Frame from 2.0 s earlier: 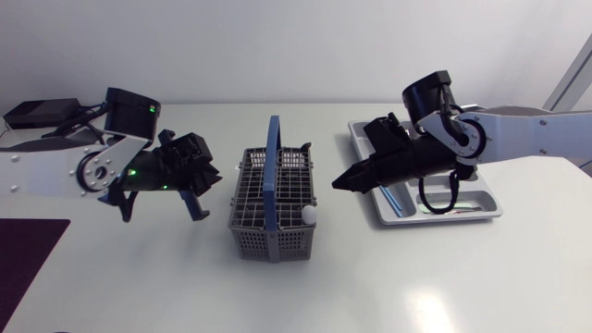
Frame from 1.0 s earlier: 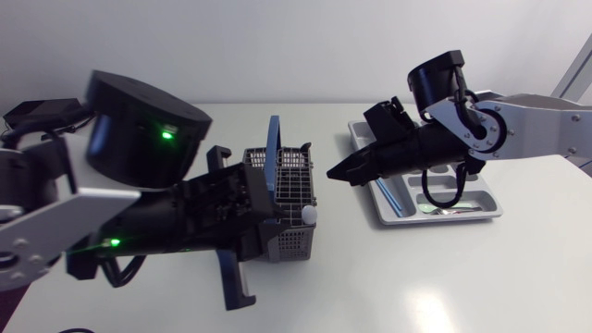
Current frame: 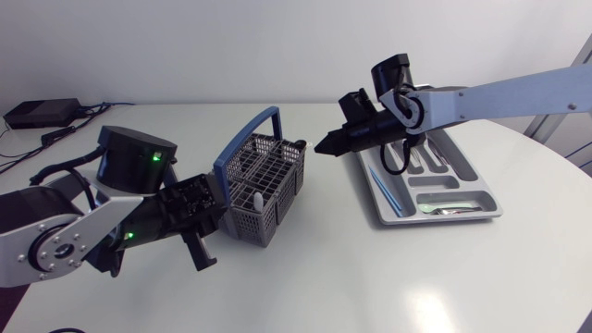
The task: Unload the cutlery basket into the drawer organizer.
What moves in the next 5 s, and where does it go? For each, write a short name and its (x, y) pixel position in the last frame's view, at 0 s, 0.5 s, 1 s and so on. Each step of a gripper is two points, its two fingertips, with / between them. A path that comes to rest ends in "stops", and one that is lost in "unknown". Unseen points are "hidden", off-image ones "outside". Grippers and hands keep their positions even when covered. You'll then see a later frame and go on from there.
white plastic spoon: (259, 213) (258, 213) (252, 213) (232, 213) (212, 213) (212, 213) (212, 213) hidden hidden hidden hidden
small metal spoon: (297, 157) (298, 158) (301, 163) (303, 181) (305, 199) stops
robot's left gripper: (223, 208)/(226, 216) (215, 211)/(218, 219) (213, 202)/(216, 209) (202, 194)/(205, 201) (197, 200)/(200, 207) (195, 184)/(200, 192) (200, 193)/(205, 201) (194, 191)/(212, 216) (185, 186)/(209, 213) (195, 194)/(204, 204) (199, 202)/(202, 205)
robot's right gripper: (315, 152)/(315, 152) (305, 141)/(305, 141) (308, 158)/(308, 158) (311, 192)/(311, 192) (319, 196)/(319, 196) (332, 183)/(336, 181) (323, 197)/(324, 196) (328, 184)/(339, 179) (337, 189)/(349, 183) (344, 188)/(355, 183) (347, 190)/(358, 185)

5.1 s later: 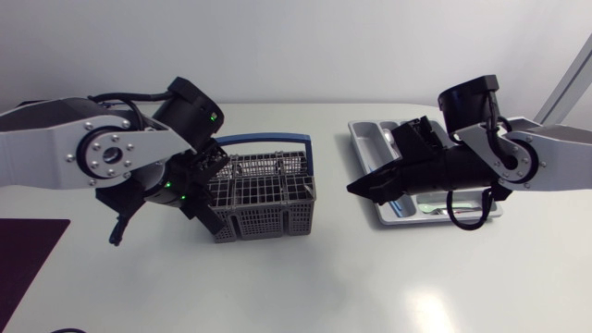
white plastic spoon: hidden hidden hidden hidden hidden hidden hidden (241, 170) (288, 189) (304, 193) (312, 193)
robot's left gripper: (197, 200)/(200, 204) (190, 181)/(194, 185) (190, 184)/(207, 203) (197, 194)/(206, 205) (200, 200)/(202, 202) (189, 189)/(189, 190) (178, 141)/(179, 141) (230, 157)/(230, 158) (278, 176)/(279, 177) (297, 176)/(298, 177) (297, 177)/(299, 178)
robot's right gripper: (346, 190)/(358, 185) (346, 193)/(358, 187) (347, 196)/(358, 190) (349, 199)/(359, 193) (351, 200)/(362, 194) (351, 200)/(362, 194) (362, 190)/(374, 179) (351, 204)/(367, 181) (318, 214)/(334, 188) (304, 211)/(321, 186) (306, 199)/(321, 181)

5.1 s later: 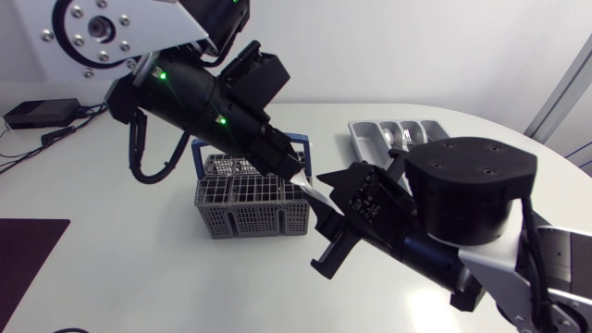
white plastic spoon: (314, 192) (314, 192) (313, 194) (361, 196) (408, 198) (448, 200) (450, 201) (445, 203) stops
robot's left gripper: (297, 177)/(299, 178) (299, 178)/(300, 179) (279, 161)/(304, 180) (254, 131)/(283, 156) (271, 107)/(292, 148) (292, 132)/(294, 184) (310, 164)/(294, 214) (314, 175)/(293, 221) (314, 179)/(291, 222) (312, 184)/(297, 208) (305, 194)/(299, 204)
robot's right gripper: (305, 196)/(318, 179) (305, 189)/(307, 186) (305, 192)/(307, 190) (379, 187)/(381, 184) (415, 217)/(416, 214) (442, 200)/(442, 197) (446, 206)/(445, 203) (448, 202)/(445, 188) (452, 191)/(451, 167) (442, 215)/(444, 187) (439, 230)/(442, 200)

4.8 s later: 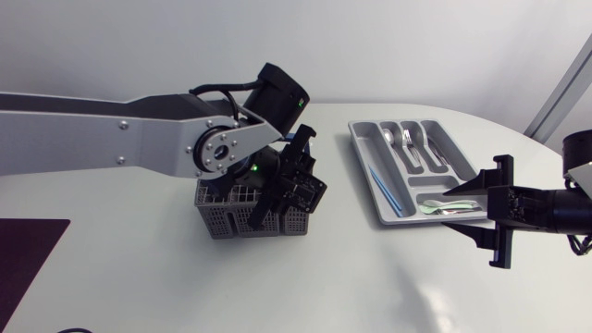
small metal spoon: hidden hidden hidden hidden hidden (308, 184) (344, 173) (380, 162) (397, 161) (400, 167) (403, 172)
robot's left gripper: (308, 189)/(299, 204) (305, 194)/(303, 197) (302, 195)/(301, 196) (300, 182)/(300, 182) (291, 167)/(291, 168) (288, 157)/(288, 158) (338, 135)/(338, 136) (361, 144)/(362, 144) (375, 153)/(375, 153) (376, 161)/(376, 161) (376, 161)/(376, 161)
robot's right gripper: (440, 226)/(442, 196) (438, 235)/(441, 204) (437, 238)/(440, 208) (440, 242)/(443, 210) (437, 244)/(442, 210) (438, 248)/(444, 213) (423, 207)/(443, 174) (399, 179)/(423, 154) (388, 175)/(407, 155) (390, 171)/(399, 161) (392, 169)/(392, 168)

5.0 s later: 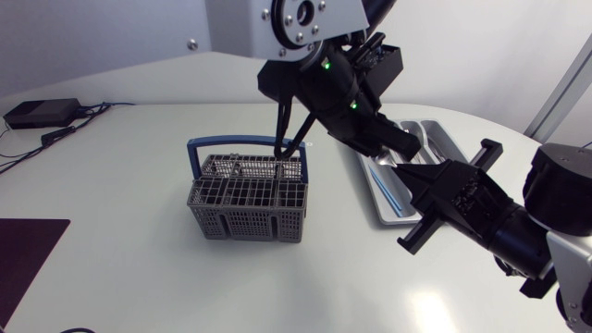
grey cutlery basket with blue handle: (248, 192) (248, 192) (248, 192) (248, 192) (248, 192) (248, 192) (248, 192) (248, 192) (250, 192) (256, 191) (261, 191)
small metal spoon: (403, 172) (420, 176) (436, 181) (449, 187) (449, 200) (445, 207) (443, 209) (443, 209) hidden hidden hidden
robot's left gripper: (376, 161)/(376, 161) (357, 145)/(390, 163) (299, 83)/(342, 102) (244, 88)/(281, 108) (210, 99)/(245, 120) (202, 98)/(237, 121) (172, 92)/(208, 117) (129, 147)/(161, 171) (166, 183)/(191, 207) (178, 183)/(202, 208) (149, 170)/(178, 192)
robot's right gripper: (392, 169)/(392, 168) (387, 176)/(387, 176) (422, 188)/(422, 188) (442, 186)/(442, 185) (446, 200)/(446, 200) (446, 211)/(446, 207) (441, 197)/(444, 173) (355, 208)/(361, 177) (314, 215)/(323, 187) (315, 207)/(324, 181) (332, 191)/(346, 159)

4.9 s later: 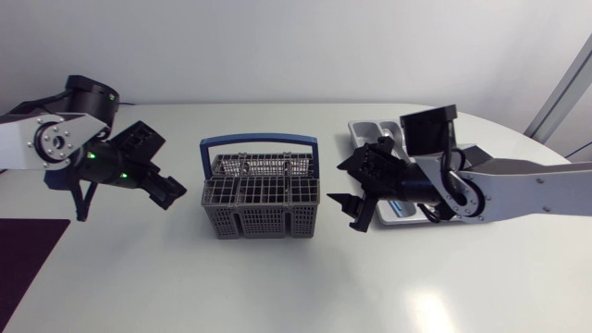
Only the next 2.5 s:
robot's left gripper: (159, 176)/(187, 199) (126, 156)/(160, 176) (119, 158)/(156, 176) (96, 158)/(140, 174) (68, 164)/(120, 169) (61, 183)/(114, 184)
robot's right gripper: (328, 197)/(340, 168) (375, 163)/(405, 128) (447, 155)/(497, 130) (484, 163)/(547, 144) (487, 187)/(552, 170) (480, 195)/(542, 186)

